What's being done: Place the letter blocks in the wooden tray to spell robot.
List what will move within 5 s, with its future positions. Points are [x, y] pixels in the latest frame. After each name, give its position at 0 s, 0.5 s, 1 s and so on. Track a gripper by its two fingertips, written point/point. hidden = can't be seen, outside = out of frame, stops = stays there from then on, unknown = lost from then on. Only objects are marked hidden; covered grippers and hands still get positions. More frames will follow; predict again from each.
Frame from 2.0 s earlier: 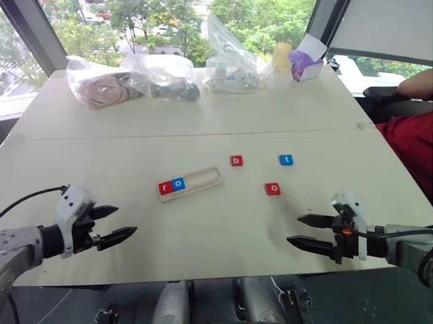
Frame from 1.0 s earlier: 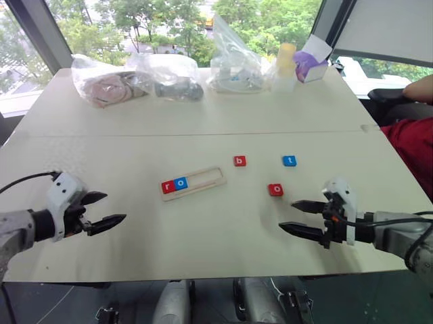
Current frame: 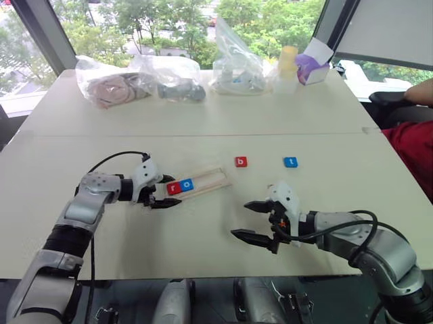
wooden tray: [198, 186] [202, 198] [206, 198] [204, 199] stops
red r block: [174, 188] [180, 196] [186, 196] [183, 194] [179, 194] [179, 194] [178, 194] [181, 194] stops
blue o block: [186, 185] [198, 196] [202, 196] [200, 195] [196, 196] [196, 196] [194, 195] [197, 195] stops
red b block: [241, 161] [240, 162] [239, 162] [237, 161] [231, 161] [235, 162] [295, 191] [298, 198] stops
red o block: hidden [275, 190] [274, 190] [273, 190] hidden hidden [266, 187] [270, 188] stops
blue t block: [290, 162] [290, 162] [288, 162] [286, 161] [280, 159] [281, 159] [279, 158] [283, 160] stops
left gripper: [176, 179]/[182, 201] [182, 187]/[183, 211] [188, 186]/[185, 215] [156, 178]/[159, 205] [136, 170]/[150, 196] [150, 169]/[163, 195] [188, 175]/[196, 205] [196, 179]/[204, 209] [192, 178]/[198, 208] [189, 181]/[194, 212] [183, 179]/[189, 210]
right gripper: [244, 205]/[230, 232] [265, 194]/[249, 215] [272, 194]/[254, 211] [244, 153]/[229, 162] [230, 152]/[221, 164] [235, 155]/[228, 165] [295, 184]/[288, 195] [305, 174]/[289, 183] [311, 160]/[291, 173] [299, 186]/[295, 211] [298, 192]/[295, 206]

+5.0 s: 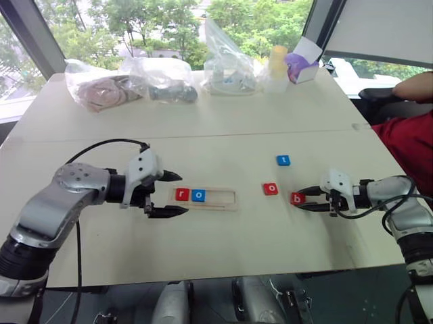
blue o block: [198, 196] [198, 196] [198, 195] [197, 195] [193, 196] [187, 196] [188, 196] [188, 196] [188, 196] [187, 197] [191, 196]
red b block: [298, 198] [231, 178] [219, 191] [213, 194] [206, 196] [201, 198] [201, 196] [202, 196] [202, 196] [200, 198] [204, 198]
left gripper: [183, 179]/[189, 210] [143, 168]/[154, 195] [148, 175]/[160, 202] [146, 174]/[159, 200] [145, 173]/[158, 199] [147, 173]/[160, 199] [148, 174]/[161, 200] [149, 174]/[162, 200] [152, 174]/[165, 200] [151, 177]/[164, 202] [176, 172]/[185, 202]
right gripper: [298, 192]/[295, 206] [231, 171]/[229, 186] [218, 183]/[216, 198] [213, 186]/[210, 201] [206, 188]/[204, 203] [202, 189]/[199, 205] [203, 180]/[199, 199] [208, 161]/[198, 188] [200, 182]/[192, 210] [199, 191]/[194, 220] [264, 146]/[239, 160]

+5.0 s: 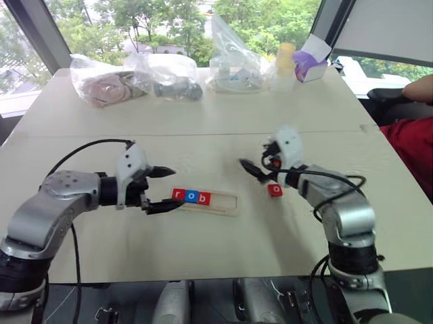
red o block: [275, 190] [274, 189] [273, 188] [284, 187] [283, 187] [278, 185] [274, 184] [222, 192] [214, 200] stops
left gripper: [176, 172]/[185, 202] [189, 176]/[198, 205] [203, 180]/[212, 209] [203, 179]/[211, 208] [194, 179]/[199, 210] [180, 180]/[184, 212] [172, 181]/[177, 213] [163, 188]/[169, 217] [162, 190]/[169, 219] [163, 187]/[172, 215] [164, 185]/[172, 213]
right gripper: [264, 146]/[239, 160] [268, 161]/[251, 175] [272, 176]/[263, 191] [290, 173]/[275, 185] [296, 167]/[277, 184] [287, 176]/[280, 198] [274, 177]/[270, 192] [221, 185]/[217, 200] [214, 193]/[209, 207] [213, 191]/[208, 206] [219, 183]/[210, 209]

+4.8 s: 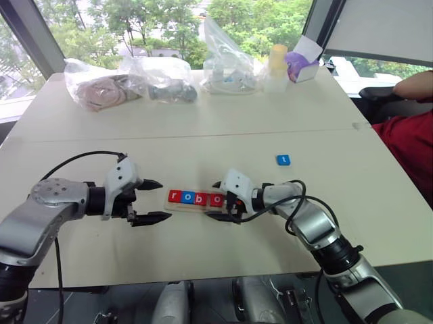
blue t block: [283, 160] [283, 160] [283, 160] [283, 159] hidden [280, 159] [279, 176] [279, 196] stops
left gripper: [163, 186]/[172, 215] [164, 183]/[173, 212] [165, 182]/[174, 210] [168, 176]/[178, 205] [192, 157]/[203, 186] [216, 153]/[228, 181] [216, 166]/[227, 195] [214, 176]/[225, 205] [203, 176]/[212, 207] [200, 187]/[204, 221] [194, 184]/[199, 217]
right gripper: [212, 186]/[204, 213] [231, 178]/[219, 203] [238, 174]/[225, 200] [246, 164]/[232, 189] [277, 148]/[263, 165] [281, 151]/[273, 162] [280, 169]/[273, 179] [282, 185]/[267, 196] [283, 168]/[265, 188] [278, 188]/[271, 212] [277, 188]/[271, 201]

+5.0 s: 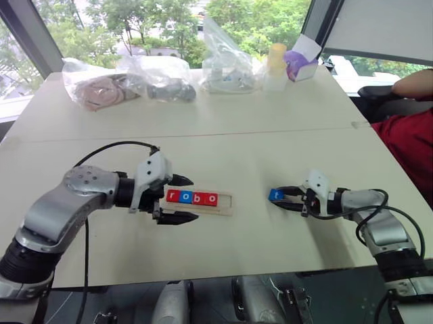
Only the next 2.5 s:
blue t block: [276, 195] [232, 192] [230, 197] [228, 199] stops
left gripper: [194, 184]/[199, 217] [166, 196]/[172, 227] [167, 197]/[174, 229] [169, 196]/[176, 227] stops
right gripper: [277, 188]/[271, 201] [231, 186]/[227, 200] [230, 189]/[226, 204] [228, 192]/[224, 207] [225, 188]/[220, 212] [224, 184]/[219, 211]

